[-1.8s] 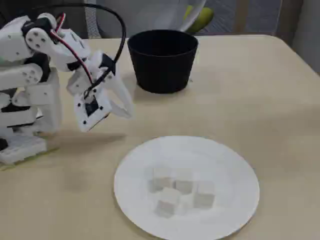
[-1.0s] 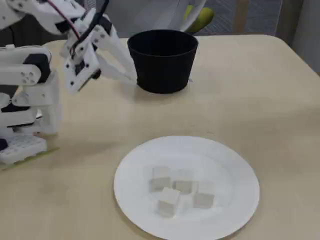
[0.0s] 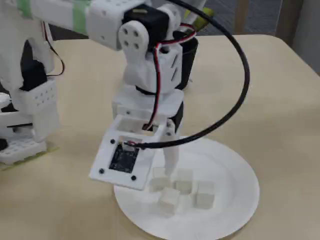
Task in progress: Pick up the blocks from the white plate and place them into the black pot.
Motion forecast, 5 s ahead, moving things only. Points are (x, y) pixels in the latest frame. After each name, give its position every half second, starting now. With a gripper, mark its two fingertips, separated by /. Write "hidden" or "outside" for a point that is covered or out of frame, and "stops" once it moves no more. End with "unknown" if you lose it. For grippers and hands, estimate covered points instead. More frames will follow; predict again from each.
white cube: (169, 202) (169, 202) (170, 202) (177, 196) hidden hidden hidden hidden hidden hidden hidden
gripper: (144, 170)/(165, 175) (141, 194)/(181, 209) (156, 201)/(191, 211) (174, 199)/(187, 202) (182, 48)/(192, 41) (156, 18)/(161, 10) (162, 34)/(173, 18) (173, 40)/(173, 40) (165, 134)/(165, 134) (189, 170)/(190, 170) (185, 179)/(226, 182)

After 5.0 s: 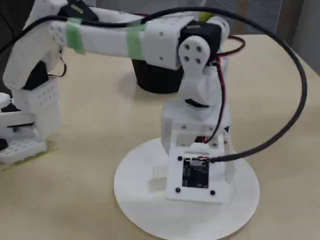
white cube: hidden hidden hidden (222, 95) hidden (156, 18) hidden hidden hidden hidden hidden
gripper: (185, 179)/(226, 182) (192, 189)/(230, 192) (194, 192)/(207, 193) (239, 79)/(252, 74) outside (154, 25)/(160, 18) (159, 27)/(173, 11) (184, 37)/(184, 37) (178, 99)/(178, 99) (158, 129)/(158, 129) (151, 142)/(149, 161)

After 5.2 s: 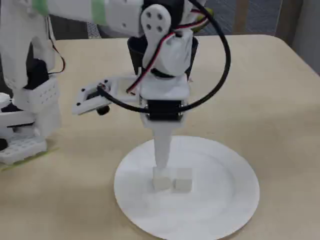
white cube: (183, 179) (183, 179) (184, 179) (184, 177) (268, 128) hidden (159, 4) hidden hidden hidden hidden
gripper: (152, 146)/(152, 166) (167, 155)/(171, 175) (174, 166)/(178, 185) (178, 170)/(180, 179) (264, 122)/(277, 121) outside (155, 7)/outside (158, 27)/(162, 18) (161, 36)/(166, 26) (144, 92)/(144, 92) (142, 119)/(142, 119)

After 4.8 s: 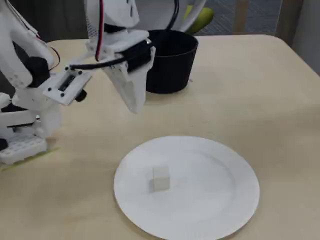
white cube: (162, 178) (162, 178) (162, 178) (162, 178) (161, 176) (220, 127) hidden hidden hidden hidden hidden
gripper: (136, 113)/(136, 113) (142, 133)/(142, 133) (140, 148)/(152, 172) (143, 159)/(156, 184) (150, 167)/(155, 176) (219, 144)/(230, 145) outside (164, 8)/outside (161, 20)/outside (175, 45)/(175, 45) (144, 77)/(144, 77)

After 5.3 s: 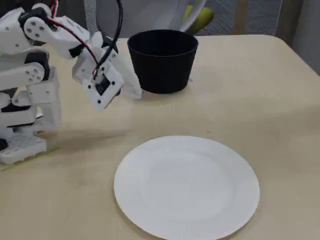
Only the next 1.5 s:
gripper: (138, 97)/(138, 97) (136, 110)/(136, 110) stops

